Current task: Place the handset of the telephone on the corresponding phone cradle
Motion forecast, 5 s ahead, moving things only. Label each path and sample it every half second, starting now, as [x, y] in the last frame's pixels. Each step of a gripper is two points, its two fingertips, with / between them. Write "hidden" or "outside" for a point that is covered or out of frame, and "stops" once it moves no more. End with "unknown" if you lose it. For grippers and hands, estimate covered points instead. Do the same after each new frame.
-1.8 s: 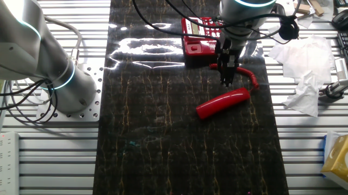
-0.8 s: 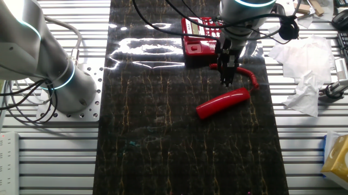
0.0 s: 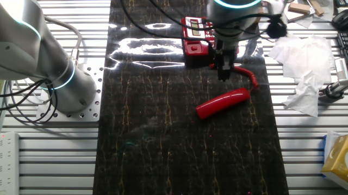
gripper: [219, 59]/[221, 77] [221, 67]/[222, 71] [221, 69]/[221, 69] [221, 69]/[221, 69] [221, 69]/[221, 69] [221, 69]/[221, 69] [221, 69]/[221, 69] [221, 69]/[221, 69] [221, 68]/[221, 69] [221, 63]/[223, 73] [226, 64]/[228, 75]

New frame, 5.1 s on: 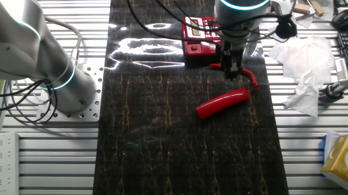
gripper: [226, 64]/[228, 75] [230, 63]/[233, 80] [236, 67]/[240, 85] [241, 71]/[245, 88] [246, 75]/[250, 93] [246, 79]/[250, 96] [245, 81]/[249, 98] [243, 83]/[247, 100] [240, 86]/[244, 102] [236, 87]/[240, 103] [233, 89]/[237, 105]

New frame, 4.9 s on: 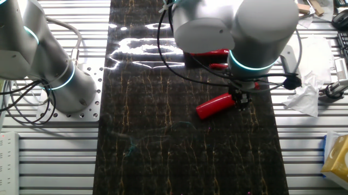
gripper: [234, 88]/[238, 104] [232, 89]/[236, 105] [231, 90]/[235, 106] [228, 92]/[233, 108] [224, 92]/[228, 107] stops

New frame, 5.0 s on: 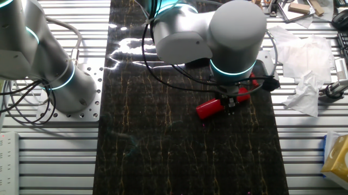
red telephone handset: [223, 103] [223, 103] [223, 104] [224, 103] [226, 98] [226, 90] [227, 82] [226, 68] [225, 63] [225, 60] [227, 58]
gripper: [223, 94]/[228, 109] [226, 94]/[230, 109] [226, 95]/[230, 108] [228, 96]/[231, 107] [229, 95]/[232, 107] [231, 89]/[234, 100] [232, 75]/[234, 86] [230, 61]/[231, 72] [228, 55]/[229, 67] [230, 52]/[231, 63] [232, 50]/[234, 61]

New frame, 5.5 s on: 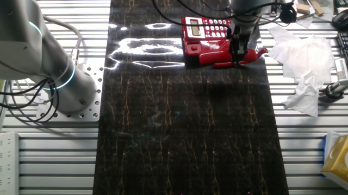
red telephone handset: [228, 56] [228, 57] [228, 57] [227, 56] [227, 53] [226, 47] [224, 42] [220, 41] [215, 42] [213, 43] [212, 43]
gripper: [232, 49]/[234, 61] [232, 50]/[233, 61] [231, 50]/[234, 61] [231, 50]/[234, 61] [231, 46]/[234, 57] [230, 41]/[232, 52] [228, 36]/[230, 47] [224, 35]/[225, 46] [220, 35]/[221, 46] [217, 36]/[218, 46] [216, 37]/[217, 47]

